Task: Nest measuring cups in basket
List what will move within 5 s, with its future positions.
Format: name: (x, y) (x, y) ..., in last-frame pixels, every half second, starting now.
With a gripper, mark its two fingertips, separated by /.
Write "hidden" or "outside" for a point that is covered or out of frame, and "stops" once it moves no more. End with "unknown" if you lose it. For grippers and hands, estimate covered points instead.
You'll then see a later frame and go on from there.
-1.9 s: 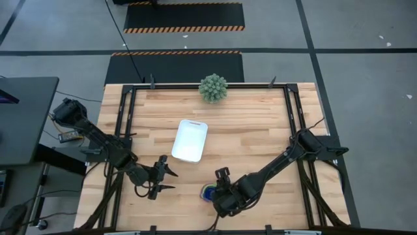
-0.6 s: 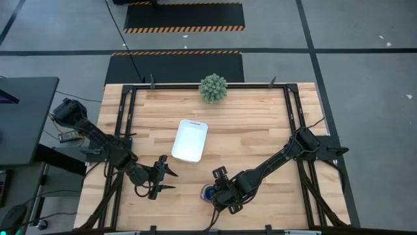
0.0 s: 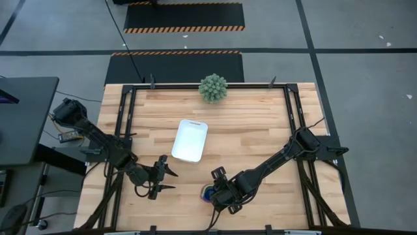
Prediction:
nested measuring cups with blue top: (213, 193) (213, 193) (213, 193) (213, 193) (214, 193) (214, 193) (214, 193) (211, 193) (206, 189) (201, 178) (197, 179)
robot's right gripper: (220, 195)/(217, 187) (221, 194)/(218, 186) (222, 194)/(218, 184) (225, 192)/(222, 181) (223, 195)/(220, 181) (222, 196)/(218, 183) (222, 194)/(218, 181) (222, 191)/(220, 182) (217, 193)/(217, 185) (210, 184)/(212, 176) (208, 186)/(210, 177)

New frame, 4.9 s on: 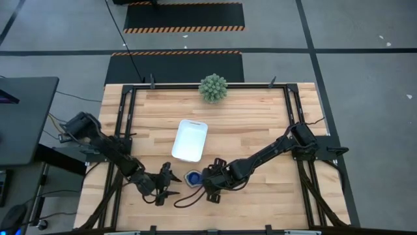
robot's left gripper: (182, 182)/(180, 193) (185, 175)/(184, 187) (188, 172)/(188, 184) (187, 173)/(187, 185) (184, 173)/(183, 185) (181, 173)/(180, 185) (178, 169)/(177, 181) (182, 154)/(181, 166) (182, 153)/(181, 161) (176, 155)/(176, 158) (170, 171)/(170, 172)

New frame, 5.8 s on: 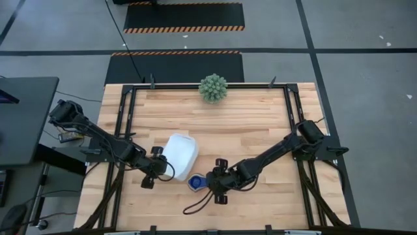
nested measuring cups with blue top: (201, 183) (200, 184) (201, 185) (206, 185) (207, 184) (208, 179) (207, 175) stops
robot's left gripper: (164, 170)/(163, 174) (167, 168)/(166, 176) (171, 168)/(169, 177) (182, 187)/(180, 198) (190, 200)/(191, 211) (190, 199)/(192, 209) (189, 199)/(192, 209) (194, 192)/(198, 201) (195, 193)/(199, 201) (188, 189)/(192, 197) (176, 180)/(181, 188)
robot's right gripper: (210, 186)/(211, 179) (211, 188)/(211, 180) (213, 187)/(212, 180) (218, 185)/(216, 178) (219, 182)/(215, 175) (219, 175)/(215, 169) (217, 175)/(212, 167) (224, 171)/(218, 161) (227, 169)/(223, 158) (227, 164)/(222, 154) (220, 151)/(217, 140)

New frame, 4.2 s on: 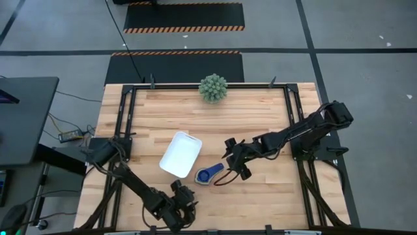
white plastic basket: (180, 155) (180, 155) (180, 155) (180, 155) (180, 153) (180, 151) (182, 151) (188, 154) (189, 149) (189, 148) (188, 144)
robot's left gripper: (194, 194)/(198, 203) (185, 188)/(190, 196) (168, 176)/(172, 184) (171, 174)/(172, 181) (171, 170)/(170, 177) (167, 168)/(166, 170) (166, 165)/(166, 165) (167, 162)/(167, 163) (169, 154)/(169, 155) (168, 149)/(168, 149) (170, 146)/(167, 147)
robot's right gripper: (227, 169)/(222, 159) (224, 158)/(220, 147) (219, 151)/(215, 140) (218, 151)/(215, 140) (218, 151)/(215, 140) (218, 153)/(215, 142) (216, 155)/(213, 144) (216, 158)/(213, 148) (214, 160)/(212, 149) stops

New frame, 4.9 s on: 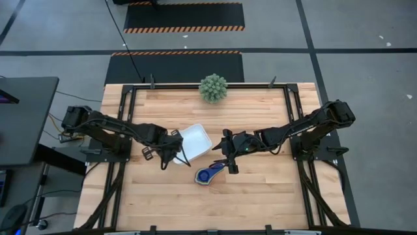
robot's left gripper: (169, 147)/(167, 148) (173, 141)/(167, 147) (189, 156)/(188, 165) (193, 164)/(195, 172) (191, 171)/(194, 180) (190, 179)/(192, 188) (190, 182)/(193, 190) (191, 184)/(194, 192) (193, 181)/(197, 189) (185, 177)/(190, 185) (185, 174)/(193, 185)
robot's right gripper: (214, 161)/(212, 150) (215, 162)/(214, 151) (221, 170)/(217, 159) (226, 175)/(220, 162) (223, 176)/(219, 163) (215, 181)/(211, 168) (217, 178)/(212, 165) (215, 176)/(211, 167) (213, 175)/(210, 168) stops

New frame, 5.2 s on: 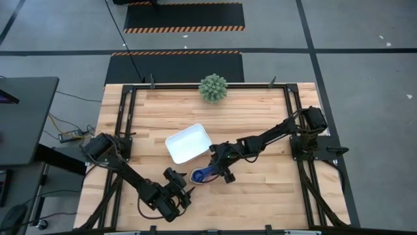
nested measuring cups with blue top: (202, 174) (201, 172) (200, 169) (198, 164) (194, 157) (192, 152) (191, 147) (190, 145) (190, 143) (188, 141) (189, 139)
robot's left gripper: (187, 174)/(195, 187) (192, 171)/(199, 185) (190, 168)/(197, 181) (186, 162)/(194, 176) (182, 155)/(191, 169) (180, 146)/(189, 159) (181, 141)/(189, 153) (181, 141)/(189, 153) (178, 140)/(187, 152) (176, 142)/(185, 153) (175, 145)/(184, 157)
robot's right gripper: (211, 175)/(208, 168) (210, 175)/(207, 168) (207, 172)/(204, 166) (202, 168)/(199, 162) (199, 163)/(196, 156) (197, 154)/(195, 147) (198, 149)/(196, 142) (198, 148)/(196, 142) (197, 146)/(195, 140) (198, 144)/(197, 138) (200, 140)/(200, 133)

